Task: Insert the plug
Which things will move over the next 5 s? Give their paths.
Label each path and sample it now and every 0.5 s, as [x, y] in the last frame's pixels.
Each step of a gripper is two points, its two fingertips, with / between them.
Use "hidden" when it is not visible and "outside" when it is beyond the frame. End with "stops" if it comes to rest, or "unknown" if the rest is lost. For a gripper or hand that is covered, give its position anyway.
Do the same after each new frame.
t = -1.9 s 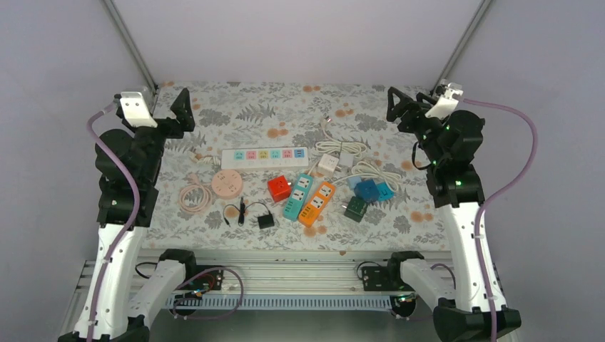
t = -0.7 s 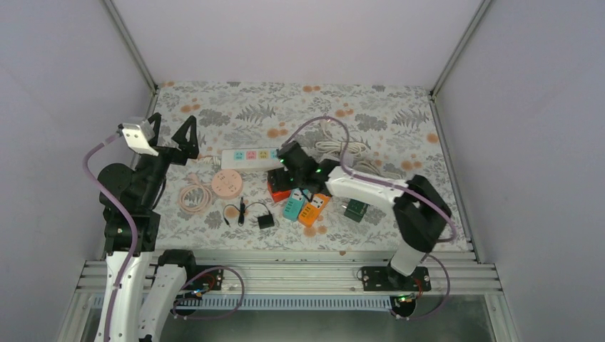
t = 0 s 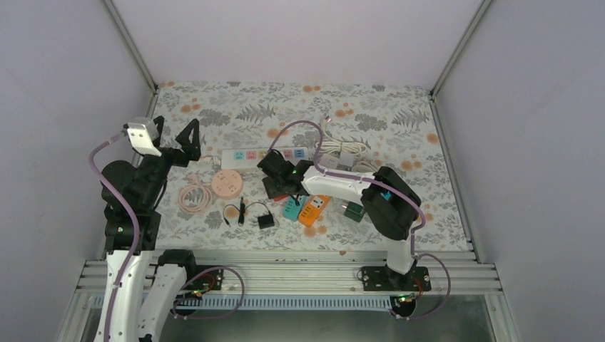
red cube adapter: [279, 188] [274, 169] [284, 147] [285, 144] [283, 145] [280, 146] [260, 142] [269, 131] [277, 139] [280, 143] [280, 149]
robot's left gripper: [162, 117]/[196, 120] [184, 118]/[213, 123] [239, 145]/[260, 148] [274, 155]/[297, 159] [278, 150]/[296, 150] [273, 151]/[291, 151] [251, 146]/[270, 146] [260, 134]/[277, 135] [270, 145]/[285, 145] [268, 144]/[288, 143] [271, 149]/[285, 148]
robot's right gripper: [269, 187]/[286, 181] [274, 156]/[289, 155] [284, 139]/[294, 146] [286, 136]/[295, 147] [284, 139]/[293, 150] [290, 133]/[307, 147] [299, 143]/[320, 142] [276, 163]/[293, 146] [269, 153]/[284, 135] [271, 156]/[280, 139] [272, 163]/[284, 140]

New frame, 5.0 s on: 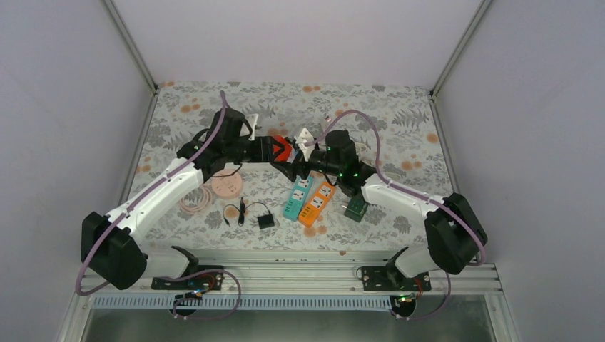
red cube adapter: [280, 149] [244, 133] [239, 139] [236, 147] [237, 149] [238, 149] [238, 149] [239, 149] [241, 144] [244, 141] [245, 141]
robot's left gripper: [268, 148]/[283, 148] [233, 133]/[251, 133] [227, 137]/[245, 138] [226, 143]/[243, 144] [229, 145]/[246, 146] [228, 145]/[245, 146] [230, 146]/[247, 147] [231, 146]/[248, 146] [234, 143]/[250, 143] stops
robot's right gripper: [272, 163]/[285, 140] [296, 152]/[321, 140] [321, 139]/[348, 139] [322, 141]/[349, 143] [322, 142]/[350, 144] stops

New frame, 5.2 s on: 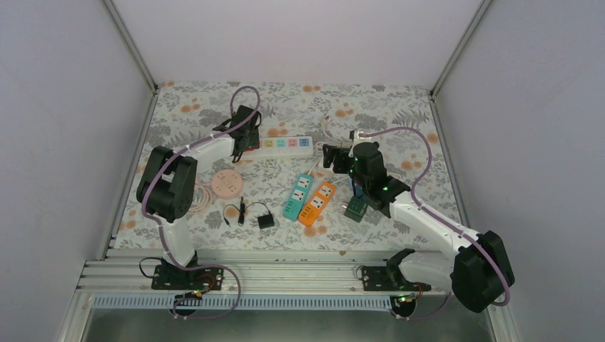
white cube adapter: [328, 164] [328, 164] [328, 164] [328, 164] hidden [328, 164] hidden hidden [296, 171] [293, 170] [292, 168]
robot's left gripper: [236, 143]/[253, 142] [237, 141]/[253, 139] [230, 145]/[257, 143] [212, 124]/[243, 122] [212, 131]/[241, 129] [219, 131]/[247, 131] [221, 129]/[250, 132] [234, 131]/[260, 141] [281, 144]/[297, 167] [290, 151]/[300, 176] [292, 155]/[299, 173]
robot's right gripper: [325, 146]/[352, 148] [327, 145]/[353, 149] [326, 145]/[354, 147] [324, 154]/[350, 159] [321, 162]/[346, 167] [316, 154]/[340, 159] [321, 159]/[338, 164] [309, 154]/[326, 154] [294, 163]/[304, 162] [291, 164]/[298, 163] [291, 161]/[298, 161]

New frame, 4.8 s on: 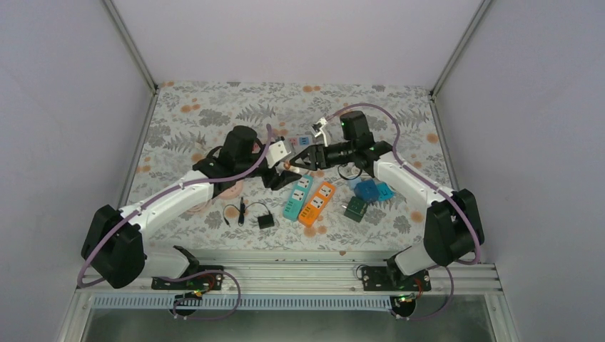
white cube adapter: [293, 169] [289, 163] [281, 149] hidden hidden [270, 136] [269, 138] stops
robot's left gripper: [293, 156]/[300, 176] [288, 151]/[297, 168] [271, 139]/[288, 143] [265, 133]/[283, 134] [261, 134]/[278, 134] [263, 132]/[280, 132] [262, 132]/[279, 131] [263, 133]/[279, 132] [261, 136]/[278, 134] stops
robot's right gripper: [291, 163]/[297, 162] [291, 160]/[302, 160] [321, 144]/[338, 148] [328, 143]/[348, 148] [328, 143]/[348, 150] [329, 143]/[349, 150] [329, 144]/[350, 151] [329, 145]/[350, 152] [328, 148]/[349, 156] stops

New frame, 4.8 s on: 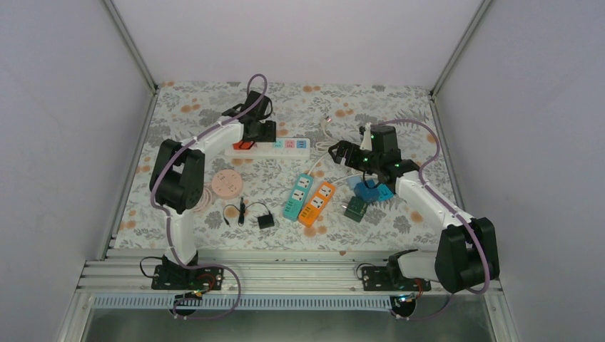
dark blue cube adapter: [367, 191] [367, 191] [367, 191] [367, 191] [367, 191] [367, 191] [367, 191] [366, 191] [365, 192] [349, 177] [320, 147]
robot's left gripper: [257, 135]/[274, 135] [258, 137]/[274, 137] [257, 136]/[274, 136] [257, 136]/[274, 136] [256, 137]/[273, 138] [250, 135]/[273, 137] [231, 114]/[263, 115] [235, 118]/[265, 126] [253, 119]/[278, 131] [256, 120]/[281, 131] [263, 123]/[285, 131]
robot's right gripper: [330, 150]/[351, 157] [329, 152]/[351, 159] [330, 152]/[351, 159] [330, 151]/[352, 159] [330, 152]/[352, 160] [330, 153]/[352, 161] [355, 155]/[381, 166] [353, 176]/[380, 183] [355, 186]/[378, 194] [353, 163]/[376, 170] [313, 142]/[327, 139]

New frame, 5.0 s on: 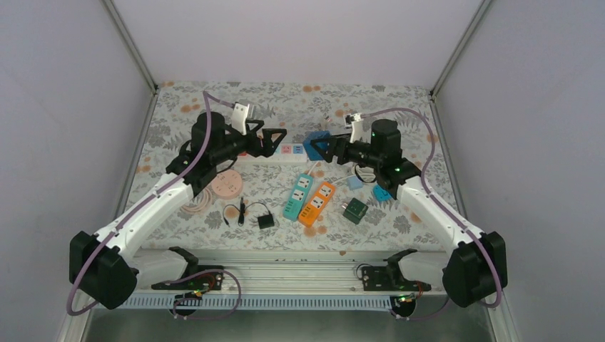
dark blue cube adapter: [318, 145] [304, 131] [296, 127] [293, 124] [293, 123] [292, 124] [299, 138] [304, 147] [304, 147] [303, 145] [292, 143]
robot's left gripper: [264, 123]/[286, 131] [268, 125]/[288, 138] [277, 122]/[297, 138] [287, 127]/[308, 138] [285, 122]/[308, 134] [286, 123]/[303, 133] [293, 137]/[304, 155] [300, 144]/[307, 164] [290, 133]/[306, 159] [223, 113]/[257, 121] [184, 112]/[223, 112]
robot's right gripper: [311, 142]/[325, 139] [301, 126]/[311, 126] [295, 117]/[303, 122] [291, 113]/[300, 124] [292, 112]/[301, 124] [287, 114]/[298, 123] [299, 129]/[317, 128] [300, 145]/[312, 147] [300, 143]/[311, 146] [295, 142]/[311, 144] [284, 137]/[301, 137]

